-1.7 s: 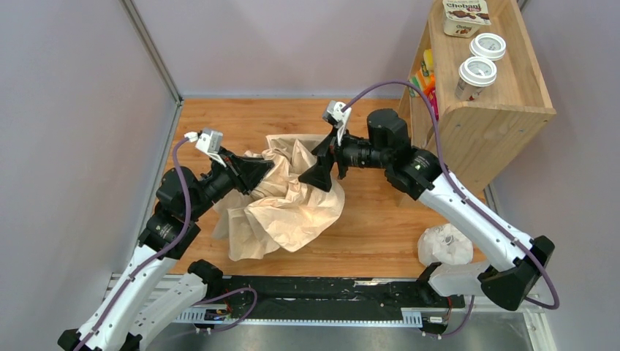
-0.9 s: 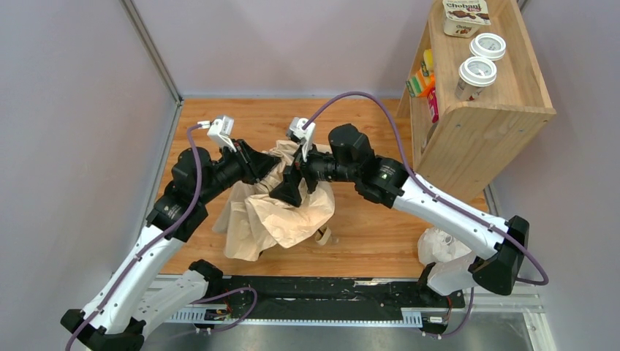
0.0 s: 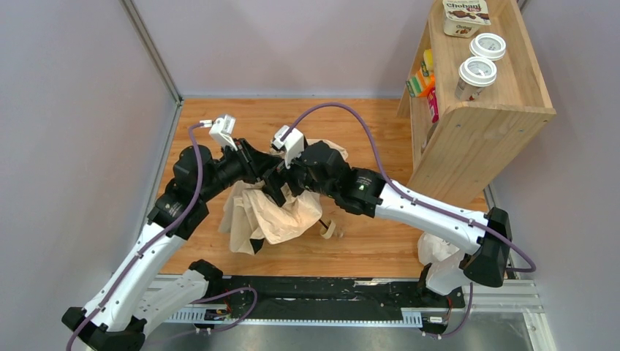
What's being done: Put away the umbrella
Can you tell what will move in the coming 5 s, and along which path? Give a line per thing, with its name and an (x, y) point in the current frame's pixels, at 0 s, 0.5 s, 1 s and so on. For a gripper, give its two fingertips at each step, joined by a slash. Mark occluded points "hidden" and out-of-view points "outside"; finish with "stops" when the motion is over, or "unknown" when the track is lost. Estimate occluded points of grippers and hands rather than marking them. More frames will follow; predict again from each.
beige and black folding umbrella: (280, 199) (282, 193) (281, 193) (288, 187) (298, 174) (303, 174) (310, 161) (327, 110) (330, 109) (327, 144) (324, 180)
robot's left gripper: (279, 158)/(282, 158) (287, 156)/(289, 156) (290, 156)/(293, 157) (246, 156)/(257, 161) (289, 183)/(297, 185) (283, 201)/(283, 201) (286, 203)/(286, 203) (249, 191)/(267, 193) (221, 193)/(239, 193) (219, 200)/(235, 199) (239, 209)/(251, 205)
robot's right gripper: (265, 187)/(287, 163) (267, 182)/(285, 162) (274, 178)/(281, 170) (296, 172)/(304, 167) (297, 153)/(306, 148) (304, 154)/(313, 149) (307, 150)/(316, 145) (314, 109)/(324, 103) (309, 102)/(313, 95) (300, 187)/(300, 179) (300, 204)/(302, 196)

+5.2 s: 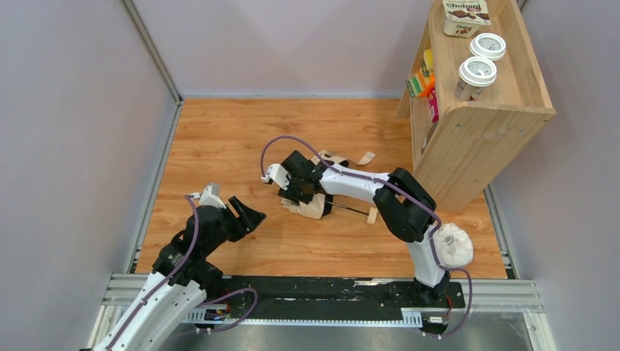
beige and black folding umbrella: (324, 190) (323, 190) (323, 190) (323, 191) (323, 197) (323, 207) (321, 209) stops
robot's left gripper: (252, 222)/(265, 214) (268, 221)/(272, 204) (278, 200)/(280, 184) (287, 193)/(288, 177) (294, 188)/(294, 185) (294, 200)/(295, 197) stops
robot's right gripper: (300, 205)/(302, 197) (299, 205)/(302, 198) (298, 205)/(301, 197) (299, 205)/(301, 197) (299, 208)/(302, 200) (304, 212)/(322, 195) (326, 179)/(352, 180) (336, 172)/(356, 184) (320, 143)/(320, 143) (336, 153)/(339, 153) (328, 171)/(356, 158)

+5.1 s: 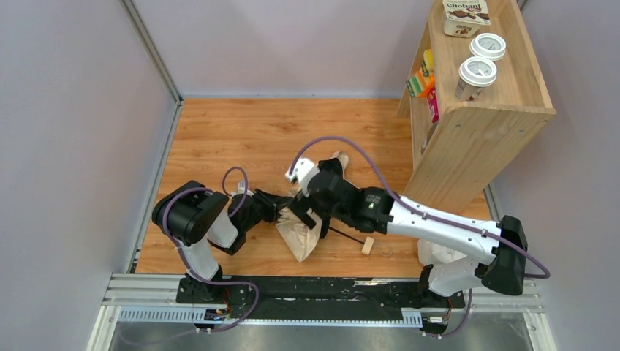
robot's left gripper: (291, 201)/(292, 198) (290, 202)/(291, 199) (290, 202)/(291, 199) (290, 201)/(291, 198) (290, 202)/(291, 199) (290, 202)/(291, 199) (290, 202)/(291, 199) (291, 200)/(292, 197) (274, 195)/(280, 185) (272, 210)/(279, 195) (279, 208)/(285, 191)
robot's right gripper: (303, 210)/(324, 185) (311, 229)/(316, 221) (312, 191)/(312, 191) (311, 188)/(311, 188) (322, 194)/(337, 180) (294, 234)/(304, 205) (300, 224)/(308, 198) (302, 221)/(306, 213) (296, 219)/(300, 213) stops

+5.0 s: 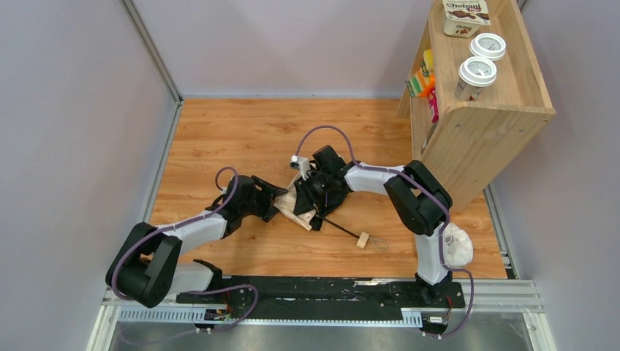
robot's left gripper: (280, 207)/(286, 190) (286, 206)/(292, 194) (291, 202)/(294, 197) (288, 206)/(290, 201) (287, 209)/(290, 204) (286, 208)/(289, 203) (264, 203)/(273, 188) (277, 209)/(284, 193) (282, 206)/(289, 190) (287, 199)/(288, 195) (284, 206)/(287, 200)
robot's right gripper: (296, 215)/(299, 212) (296, 215)/(299, 211) (298, 215)/(304, 210) (293, 227)/(308, 202) (297, 224)/(309, 201) (301, 219)/(304, 215) (297, 219)/(300, 216) (293, 216)/(295, 214) (294, 215)/(296, 213) (294, 212)/(297, 210) (295, 223)/(311, 208)

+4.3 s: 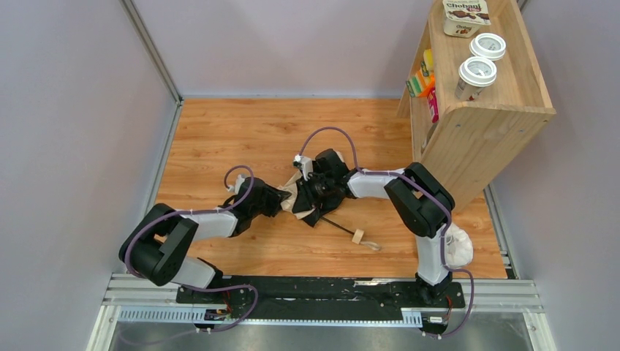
robot's left gripper: (285, 201)/(289, 195) (285, 204)/(288, 198) (284, 206)/(287, 201) (284, 206)/(287, 201) (282, 202)/(284, 197) (270, 204)/(280, 188) (281, 202)/(290, 186) (283, 195)/(293, 178) (286, 195)/(292, 187) (293, 192)/(293, 192) (295, 192)/(295, 192)
robot's right gripper: (294, 213)/(297, 211) (293, 217)/(304, 207) (300, 225)/(315, 209) (297, 221)/(312, 200) (298, 213)/(299, 211) (297, 212)/(298, 211) (298, 208)/(299, 208) (299, 208)/(300, 208) (300, 208)/(302, 207) (301, 207)/(309, 204) (292, 211)/(309, 190)

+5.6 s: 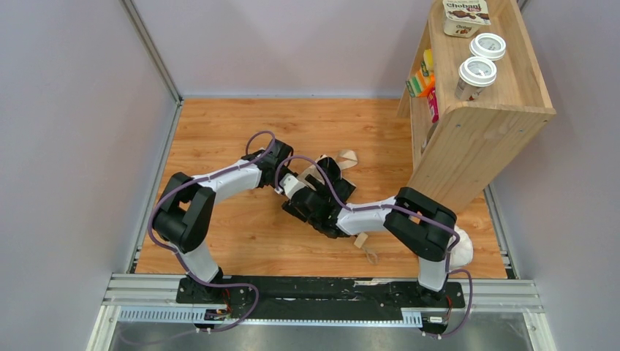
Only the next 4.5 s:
beige and black folding umbrella: (323, 192) (323, 191) (317, 192) (312, 192) (307, 193) (309, 192) (311, 192) stops
robot's left gripper: (296, 192)/(296, 192) (280, 198)/(294, 184) (268, 204)/(277, 191) (274, 196)/(281, 182) (277, 200)/(284, 183) (285, 205)/(292, 187) (288, 205)/(296, 187) (294, 196)/(296, 192) (295, 196)/(299, 188) (295, 196)/(300, 188)
robot's right gripper: (304, 203)/(318, 186) (306, 199)/(309, 197) (293, 196)/(295, 194) (293, 201)/(294, 201) (293, 204)/(295, 204) (294, 204)/(295, 204) (296, 206)/(298, 204) (299, 204)/(301, 202) (294, 210)/(306, 198) (305, 207)/(317, 194)

